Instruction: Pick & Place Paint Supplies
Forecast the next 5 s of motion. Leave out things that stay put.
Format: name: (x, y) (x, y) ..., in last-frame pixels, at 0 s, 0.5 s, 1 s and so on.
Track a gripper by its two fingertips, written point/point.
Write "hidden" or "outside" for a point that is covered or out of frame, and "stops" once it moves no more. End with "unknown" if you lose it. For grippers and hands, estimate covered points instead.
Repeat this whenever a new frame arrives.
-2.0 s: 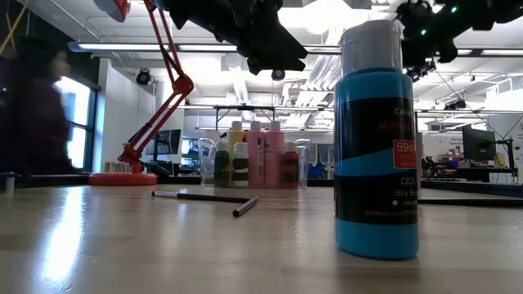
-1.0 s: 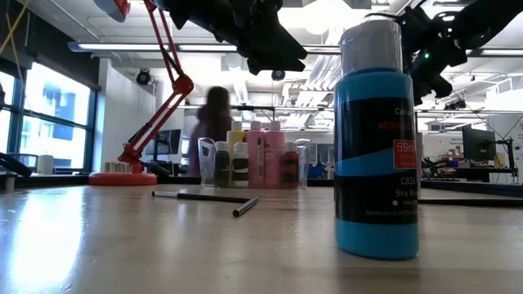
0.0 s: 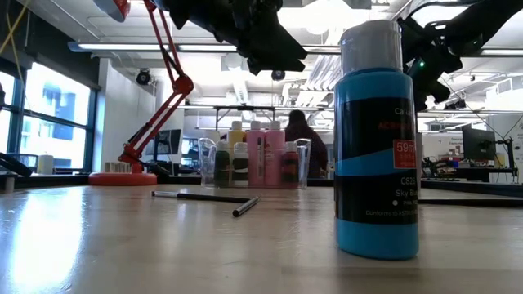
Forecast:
robot's left gripper: (303, 69)/(305, 57) (293, 64)/(296, 56) (267, 60)/(269, 57) (226, 57)/(226, 57) (185, 41)/(185, 41) (174, 46)/(174, 46) stops
robot's right gripper: (384, 123)/(395, 120) (376, 81)/(385, 82) (358, 39)/(358, 44) (363, 27)/(363, 27) (371, 19)/(370, 19) (367, 27)/(366, 27) (364, 38)/(364, 39) (384, 82)/(384, 82) (459, 132)/(459, 133) outside outside

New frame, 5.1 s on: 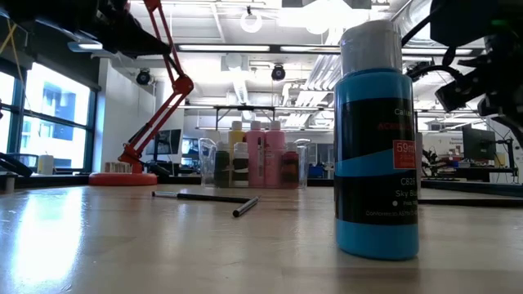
black paintbrush: (480, 203) (480, 203) (480, 203) (480, 202) (476, 179) (466, 124) (396, 77) (353, 55) (334, 57) (319, 64) (302, 62)
robot's left gripper: (172, 50)/(172, 50) (171, 54)/(171, 54) (171, 54)/(171, 54) (171, 54)/(171, 54) (171, 54)/(171, 54) (172, 52)/(172, 51) (174, 51)/(174, 51) (212, 47)/(212, 47) (229, 56)/(229, 56) (240, 26)/(240, 26) (245, 37)/(242, 23)
robot's right gripper: outside outside outside outside outside outside (424, 94)/(424, 93) (381, 74)/(381, 74) (351, 76)/(351, 76) (341, 68)/(341, 68) (327, 65)/(327, 64)

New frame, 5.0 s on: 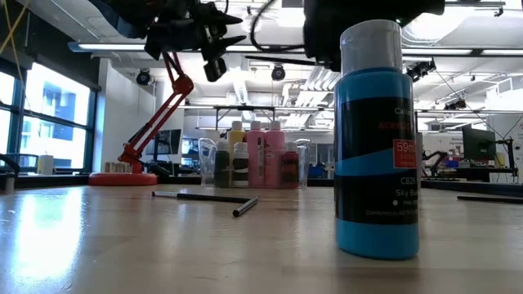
black paintbrush: (302, 62) (286, 49) (284, 48) (286, 47) (283, 47) (278, 49) (269, 44) (263, 40) (257, 37) (261, 29) (266, 23)
robot's left gripper: (245, 37)/(242, 23) (241, 50)/(237, 26) (254, 48)/(250, 21) (262, 40)/(257, 13) (264, 41)/(263, 33) (259, 49)/(259, 47) (257, 54)/(257, 52) (253, 73)/(253, 72) (253, 48)/(253, 47) (262, 43)/(262, 42) (264, 39)/(264, 39)
robot's right gripper: (327, 65)/(327, 64) (311, 53)/(311, 53) (306, 53)/(306, 53) (303, 56)/(303, 56) (305, 54)/(305, 53) (303, 56)/(303, 54) (305, 60)/(303, 44) (321, 30)/(324, 14) (370, 47)/(376, 43) (365, 58)/(366, 62) outside

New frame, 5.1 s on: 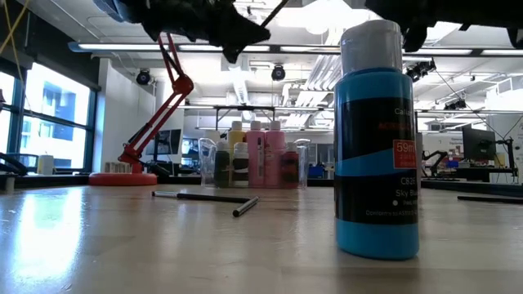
black paintbrush: (267, 21) (290, 29) (310, 33) (321, 36) (328, 41) (331, 46) (332, 49) hidden hidden hidden hidden
robot's left gripper: (269, 35)/(269, 34) (296, 40)/(296, 39) (323, 44)/(323, 43) (324, 46)/(324, 46) (335, 57)/(335, 56) (340, 59)/(340, 58) (339, 65)/(339, 62) (325, 63)/(325, 53) (285, 63)/(285, 51) (267, 74)/(266, 62) (255, 85)/(254, 75)
robot's right gripper: outside/(364, 0) outside outside/(347, 10) outside/(347, 4) outside/(346, 7) outside (348, 1)/(348, 2) (345, 13)/(345, 13) (371, 29)/(372, 29) (386, 26)/(387, 26) (381, 43)/(381, 43)

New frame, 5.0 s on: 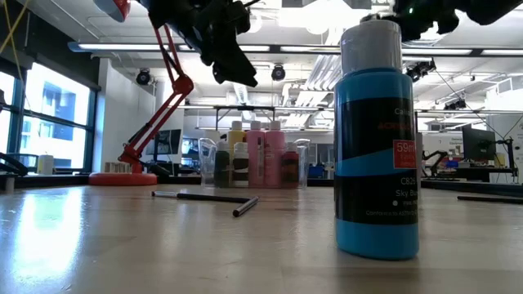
robot's left gripper: (255, 85)/(254, 75) (256, 85)/(254, 75) (257, 86)/(256, 77) (256, 86)/(256, 78) (256, 86)/(256, 78) (257, 86)/(256, 77) (255, 88)/(255, 83) (255, 88)/(255, 84) (254, 88)/(255, 83) (262, 80)/(263, 75) (276, 43)/(277, 41)
robot's right gripper: (381, 43)/(381, 43) (376, 70)/(377, 70) (382, 88)/(382, 88) (384, 115)/(384, 114) (387, 121)/(388, 121) (382, 121)/(392, 119) (372, 77)/(381, 77) (358, 41)/(362, 47) (348, 52)/(349, 57) (327, 52)/(327, 52) (327, 52)/(327, 52)

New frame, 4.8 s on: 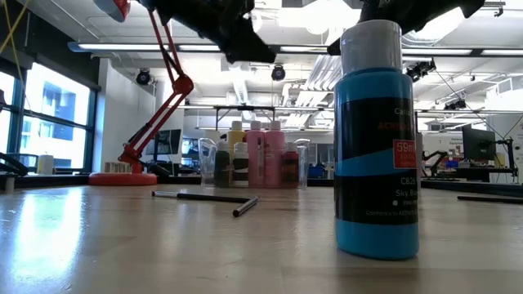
robot's left gripper: (274, 63)/(275, 59) (238, 21)/(238, 21) (182, 70)/(182, 70) (173, 86)/(173, 86) (180, 80)/(180, 80) (183, 82)/(176, 78) (183, 83)/(177, 79) (183, 86)/(178, 83) (181, 92)/(176, 89) (173, 101)/(169, 97) (174, 101)/(169, 97)
robot's right gripper: (327, 52)/(327, 52) (327, 52)/(327, 53) (327, 51)/(327, 52) (328, 53)/(328, 54) (331, 57)/(331, 57) (332, 30)/(332, 30) outside outside outside outside (286, 7)/(286, 7)

